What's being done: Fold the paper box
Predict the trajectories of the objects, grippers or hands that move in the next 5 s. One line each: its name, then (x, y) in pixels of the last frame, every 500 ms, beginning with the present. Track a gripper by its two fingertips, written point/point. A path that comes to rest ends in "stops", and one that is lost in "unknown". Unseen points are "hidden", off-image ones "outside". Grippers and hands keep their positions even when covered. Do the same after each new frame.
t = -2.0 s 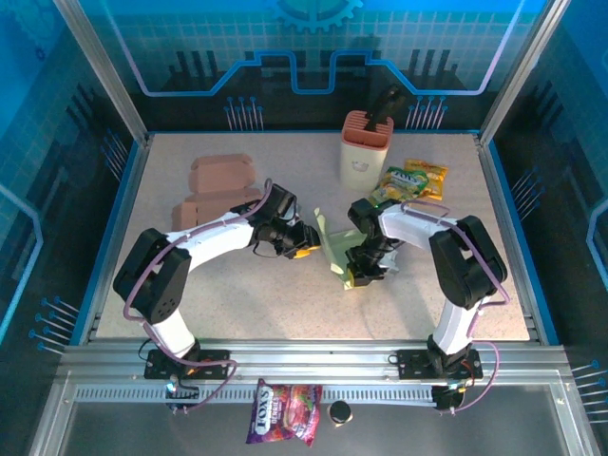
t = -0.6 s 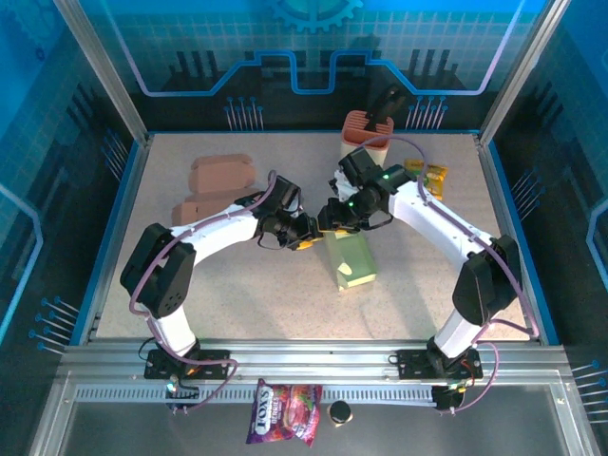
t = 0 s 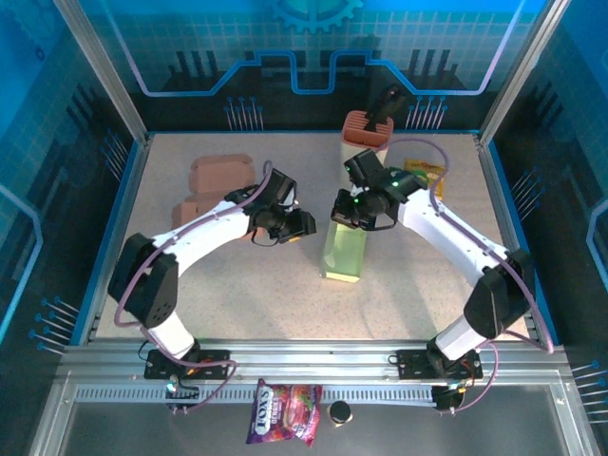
light green paper box: (344, 247) (352, 250) (360, 253) (362, 252) (365, 252) (352, 242) (340, 234) (333, 236) (333, 236) (333, 236) (333, 229)
robot's left gripper: (301, 236)/(313, 232) (288, 231)/(302, 231) (303, 238)/(318, 243) (311, 244)/(326, 254) (325, 236)/(335, 245) (331, 240)/(331, 240) (305, 224)/(305, 224) (302, 228)/(302, 228) (300, 228)/(301, 228) (301, 225)/(301, 226) (299, 212)/(302, 214)
robot's right gripper: (336, 220)/(337, 220) (365, 216)/(365, 217) (370, 222)/(370, 223) (374, 221)/(374, 222) (375, 221)/(375, 222) (373, 204)/(379, 217) (374, 200)/(391, 200) (359, 209)/(369, 206) (358, 212)/(366, 209) (361, 220)/(367, 218) (358, 216)/(359, 216)

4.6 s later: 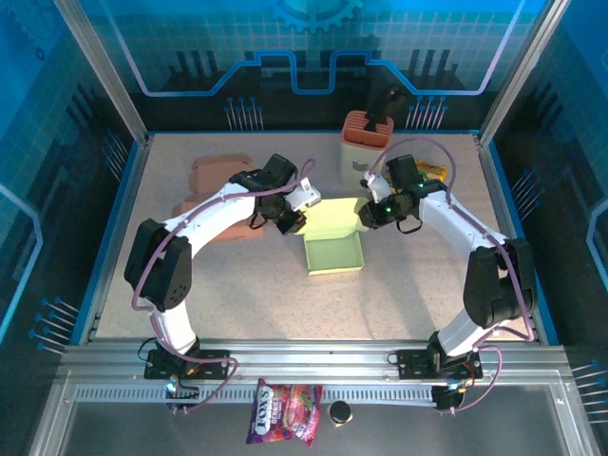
light green paper box: (333, 236) (333, 226) (333, 216) (331, 215) (329, 219) (330, 222) (332, 226) stops
robot's left gripper: (301, 226)/(301, 226) (301, 208)/(303, 210) (304, 201)/(307, 202) (305, 204)/(305, 204) (304, 207)/(304, 207) (306, 212)/(306, 212) (310, 216)/(311, 216) (311, 218)/(311, 218) (312, 219)/(312, 219) (312, 220)/(312, 220) (299, 237)/(312, 239)
robot's right gripper: (362, 219)/(366, 217) (356, 214)/(357, 214) (358, 203)/(359, 203) (355, 203)/(356, 203) (351, 211)/(351, 211) (349, 215)/(355, 215) (349, 222)/(367, 229) (353, 205)/(360, 225) (344, 206)/(346, 222) (343, 214)/(343, 216) (345, 231)/(345, 232)

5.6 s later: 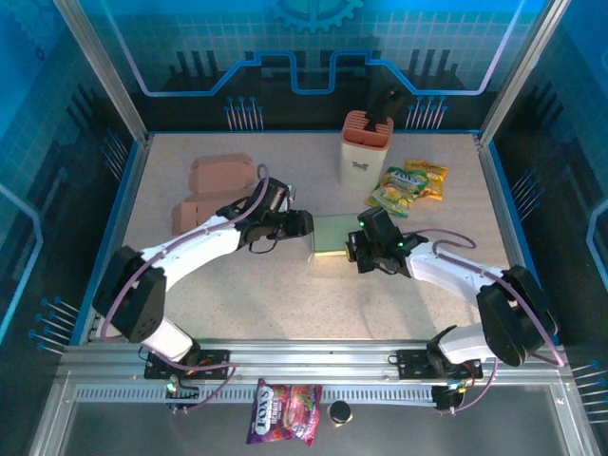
light green paper box: (337, 237) (341, 242) (342, 242) (342, 242) (341, 242) (337, 239) (335, 237) (337, 238) (344, 248) (350, 256) (357, 258)
robot's left gripper: (296, 229)/(311, 226) (306, 238)/(319, 235) (306, 239)/(317, 236) (309, 241)/(317, 239) (311, 242)/(315, 241) (308, 241)/(309, 241) (305, 242)/(307, 241) (299, 228)/(312, 230) (324, 243)/(330, 270) (328, 250)/(329, 277) (333, 242)/(336, 267)
robot's right gripper: (348, 250)/(348, 250) (364, 246)/(369, 264) (375, 227)/(387, 240) (361, 227)/(375, 236) (357, 235)/(372, 244) (355, 231)/(368, 241) (347, 224)/(353, 233) (349, 225)/(354, 234) (361, 238)/(365, 251) (362, 251)/(365, 265) (364, 250)/(366, 271)

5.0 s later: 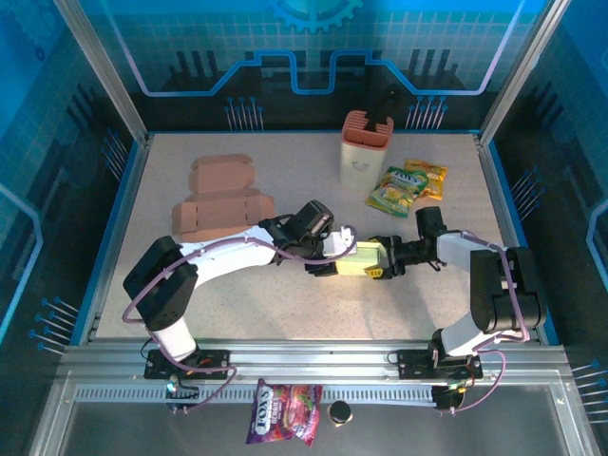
light green paper box: (357, 258) (354, 257) (351, 255) (349, 253) (349, 252) (350, 249) (348, 249) stops
robot's right gripper: (363, 250)/(366, 271) (390, 222)/(392, 247) (379, 247)/(388, 262) (370, 243)/(378, 259) (370, 247)/(375, 257) (382, 215)/(394, 221) (375, 233)/(385, 233) (372, 232)/(379, 231) (375, 233)/(377, 233) stops

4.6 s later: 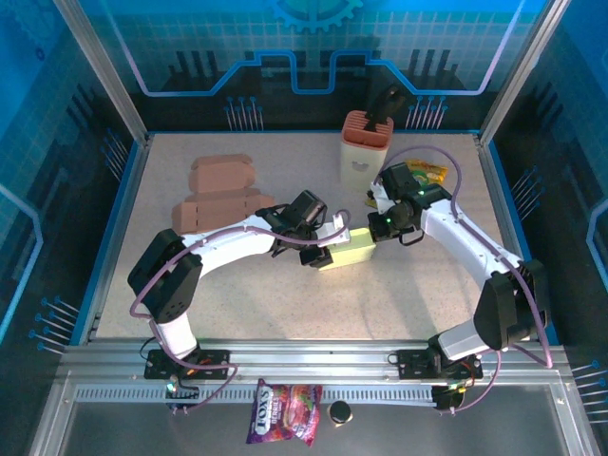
robot's left gripper: (326, 245)/(330, 259) (324, 236)/(331, 254) (310, 223)/(320, 230) (304, 236)/(313, 240) (308, 237)/(314, 241) (310, 240)/(313, 242) (313, 238)/(313, 239) (313, 239)/(313, 239) (314, 240)/(314, 240) (314, 245)/(314, 245) (314, 245)/(314, 245)
robot's right gripper: (375, 233)/(376, 233) (375, 235)/(375, 235) (374, 236)/(374, 235) (373, 235)/(373, 235) (373, 235)/(373, 235) (373, 235)/(373, 235) (373, 236)/(373, 235) (371, 236)/(372, 236) (371, 238)/(372, 238) (372, 240)/(373, 240) (362, 237)/(379, 247)

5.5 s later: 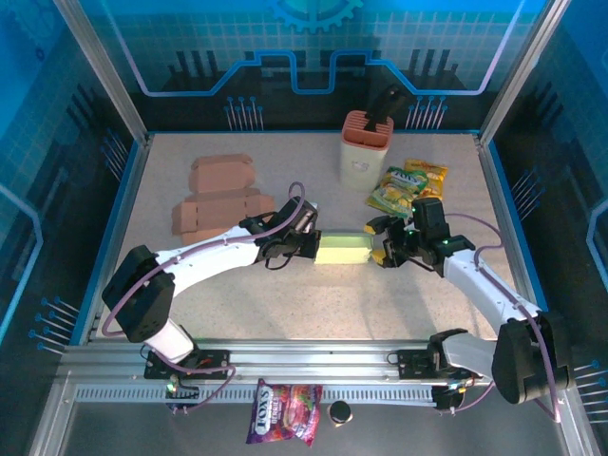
robot's left gripper: (314, 245)/(314, 245) (314, 246)/(314, 246) (303, 253)/(314, 254) (298, 248)/(313, 244) (302, 244)/(314, 233) (307, 246)/(316, 237) (309, 246)/(317, 239) (309, 246)/(317, 239) (310, 247)/(316, 242) (305, 268)/(311, 265) (300, 258)/(311, 252)
robot's right gripper: (366, 230)/(372, 251) (368, 238)/(373, 255) (368, 240)/(373, 255) (368, 240)/(373, 255) (368, 240)/(373, 255) (368, 240)/(373, 255) (371, 238)/(377, 253) (370, 240)/(376, 252) (371, 232)/(376, 252) (374, 244)/(380, 263) (378, 246)/(391, 260)

